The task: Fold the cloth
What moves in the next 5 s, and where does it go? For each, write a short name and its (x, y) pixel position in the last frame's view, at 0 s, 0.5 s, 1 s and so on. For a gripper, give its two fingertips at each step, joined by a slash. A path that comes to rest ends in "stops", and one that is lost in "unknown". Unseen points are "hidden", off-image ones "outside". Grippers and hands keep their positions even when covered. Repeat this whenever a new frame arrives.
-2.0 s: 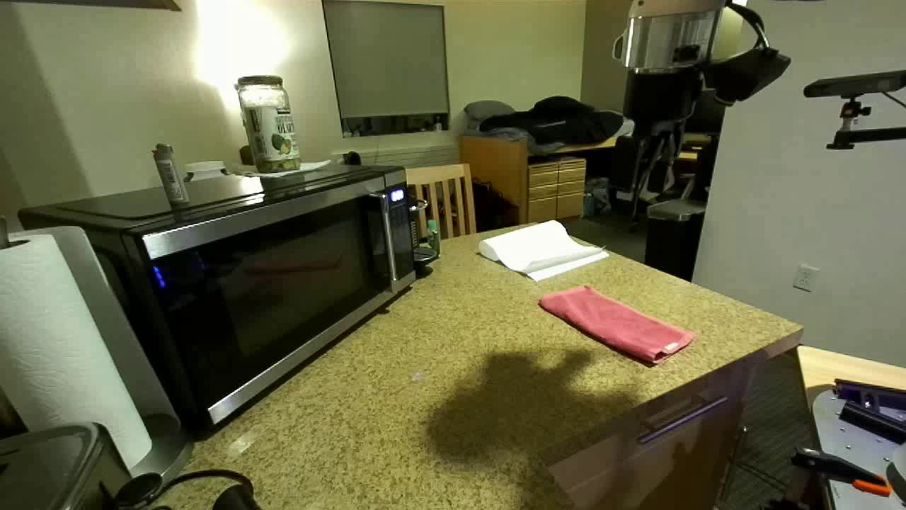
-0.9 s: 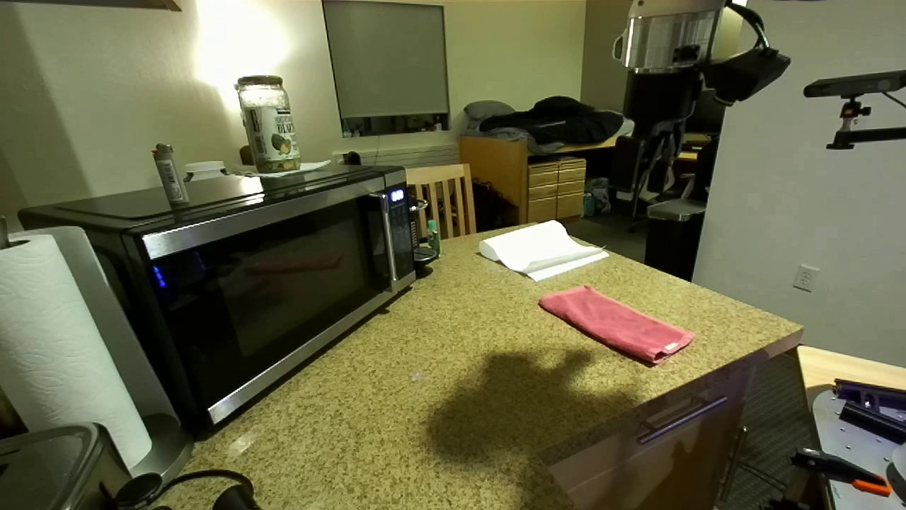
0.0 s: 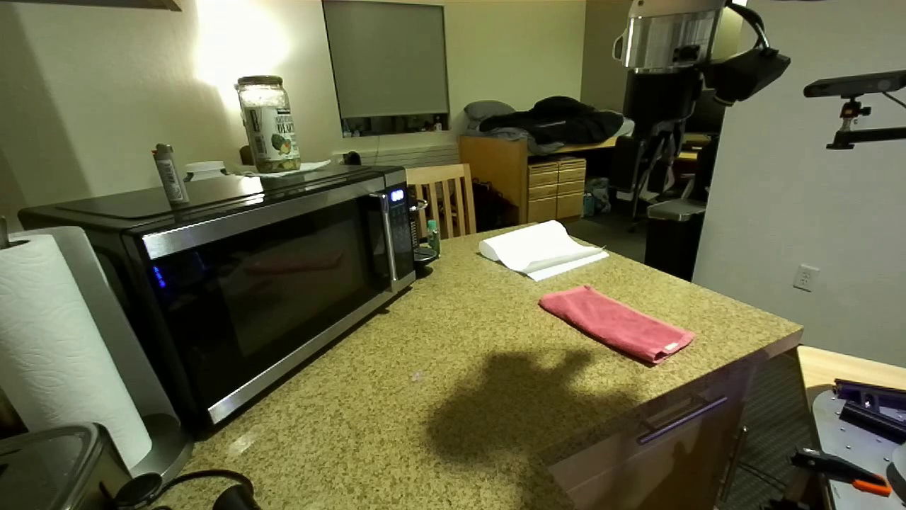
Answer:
gripper: (655, 192)/(626, 214) (656, 193)/(628, 215) (666, 206)/(637, 228) (686, 227)/(651, 248) (681, 232)/(645, 250) (667, 238)/(630, 255) (670, 248)/(632, 264) (666, 261)/(628, 275) (654, 281)/(617, 296) (640, 282)/(602, 294) (629, 301)/(592, 312)

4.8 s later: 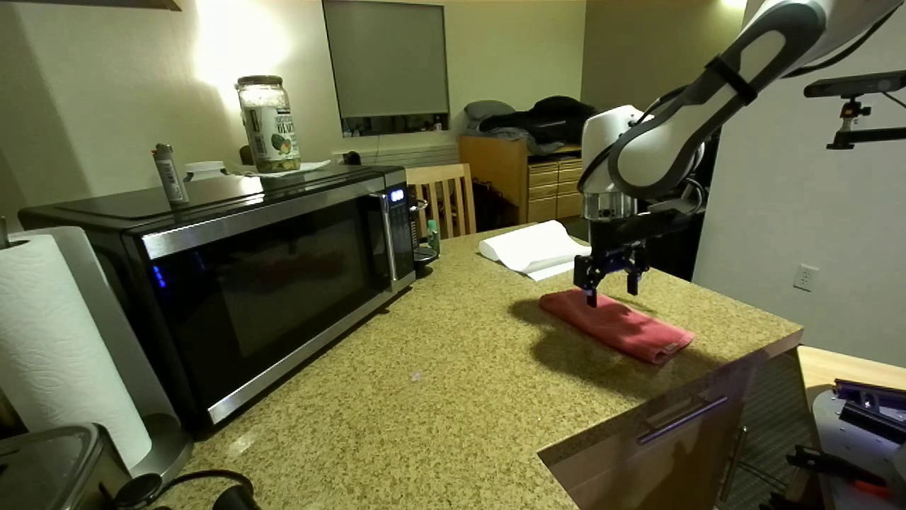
pink cloth: (616, 323) (616, 323) (616, 323) (616, 323) (609, 330) (595, 337) (574, 341) (556, 343) (544, 344) stops
gripper: (633, 294)/(595, 305) (623, 303)/(587, 314) (614, 302)/(577, 311) (619, 307)/(582, 315) (611, 313)/(575, 323) (593, 319)/(558, 331) (569, 324)/(534, 337) (555, 333)/(520, 347) (540, 332)/(506, 346) (536, 324)/(501, 339) (537, 319)/(502, 334)

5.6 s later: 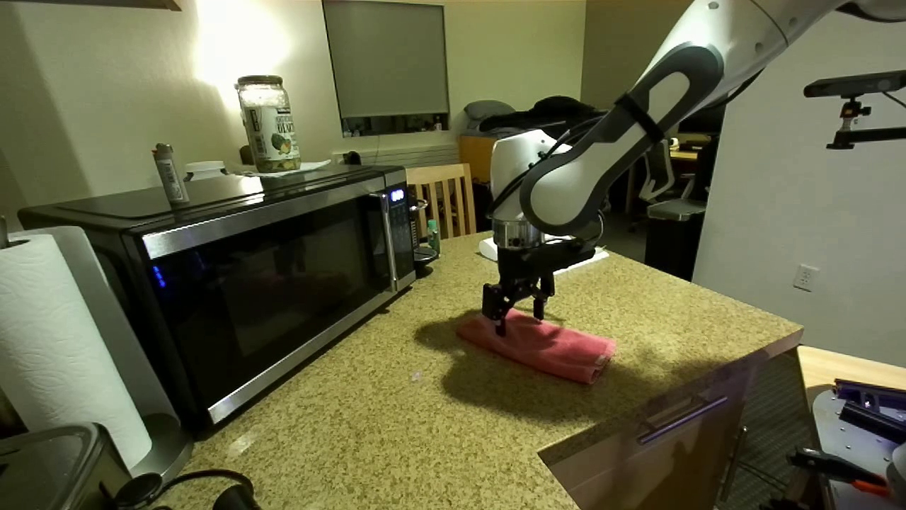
gripper: (538, 319)/(503, 334) (547, 315)/(511, 330) (577, 316)/(538, 332) (590, 319)/(546, 333) (591, 317)/(542, 327) (578, 325)/(530, 332) (556, 335)/(509, 336) (554, 339)/(508, 338) (555, 338)/(510, 340) (550, 332)/(510, 341) (542, 325)/(513, 342)

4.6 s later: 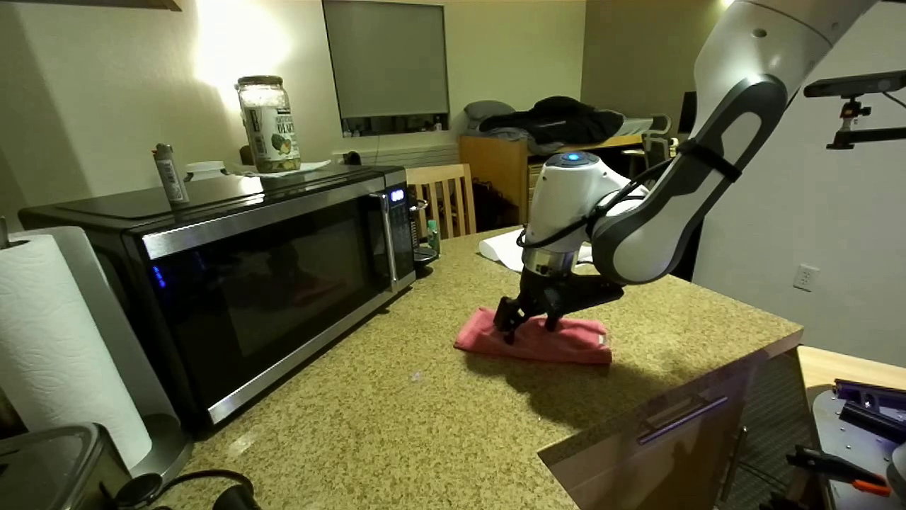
gripper: (548, 331)/(510, 342) (541, 325)/(514, 343) (536, 322)/(522, 344) (533, 321)/(527, 345) (540, 317)/(540, 343) (552, 304)/(549, 328) (569, 307)/(547, 326) (589, 288)/(559, 307) (600, 283)/(566, 300) (599, 285)/(561, 296) (594, 281)/(558, 291)

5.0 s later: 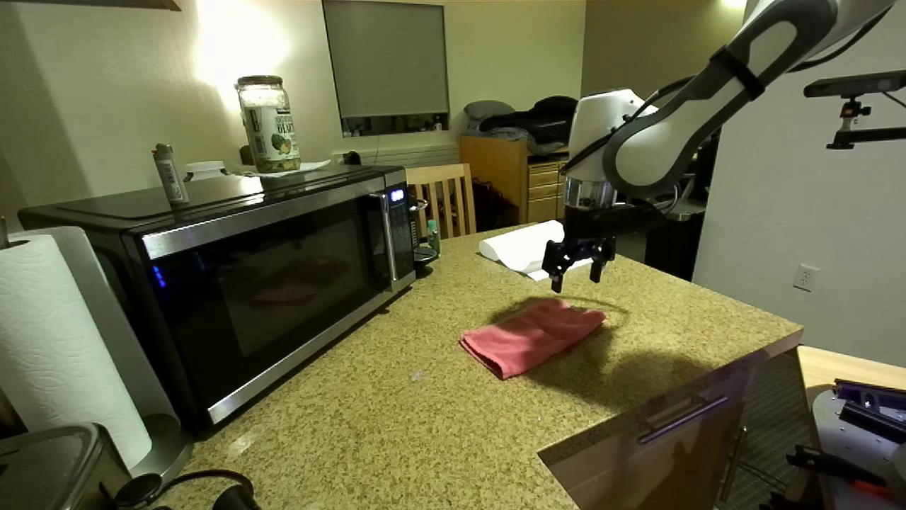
gripper: (594, 281)/(558, 291) (592, 284)/(560, 291) (591, 299)/(562, 307) (595, 305)/(566, 312) (592, 311)/(562, 318) (574, 313)/(543, 315) (565, 313)/(535, 313) (565, 315)/(536, 317) (560, 318)/(535, 320) (554, 328)/(541, 329) (543, 329)/(541, 329)

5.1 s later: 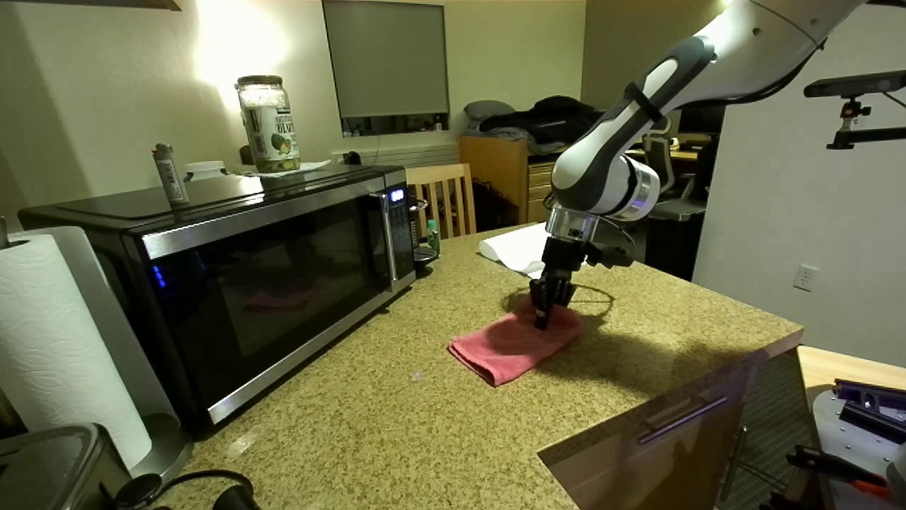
pink cloth: (515, 341) (530, 336) (536, 331) stops
gripper: (544, 329)/(541, 329) (556, 322)/(553, 323) (569, 309)/(566, 311) (568, 297)/(565, 300) (563, 296)/(561, 299) (559, 303)/(557, 307) (560, 302)/(558, 306) (559, 300)/(558, 304) (557, 301)/(555, 305) stops

